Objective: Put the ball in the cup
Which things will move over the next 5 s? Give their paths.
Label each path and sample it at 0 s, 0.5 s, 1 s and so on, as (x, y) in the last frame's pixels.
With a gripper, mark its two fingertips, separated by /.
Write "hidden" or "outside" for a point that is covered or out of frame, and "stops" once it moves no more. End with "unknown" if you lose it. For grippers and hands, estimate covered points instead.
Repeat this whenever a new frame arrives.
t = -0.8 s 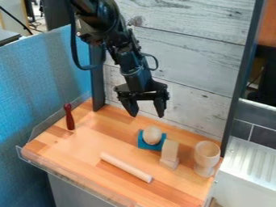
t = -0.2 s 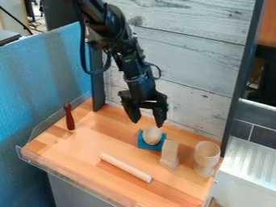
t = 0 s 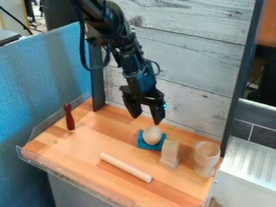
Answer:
wooden ball: (152, 135) (152, 135) (152, 135) (152, 135) (152, 135) (153, 135) (153, 129) (153, 114) (167, 113) (184, 118) (197, 132)
robot gripper: (135, 118)/(157, 124) (143, 117)/(154, 127) (146, 115)/(150, 127) (145, 118)/(146, 130) (147, 125)/(148, 137) (151, 129)/(154, 141) (151, 126)/(157, 136) (151, 111)/(158, 120) (165, 110)/(175, 120) (182, 115)/(194, 125) (194, 127)/(205, 138)

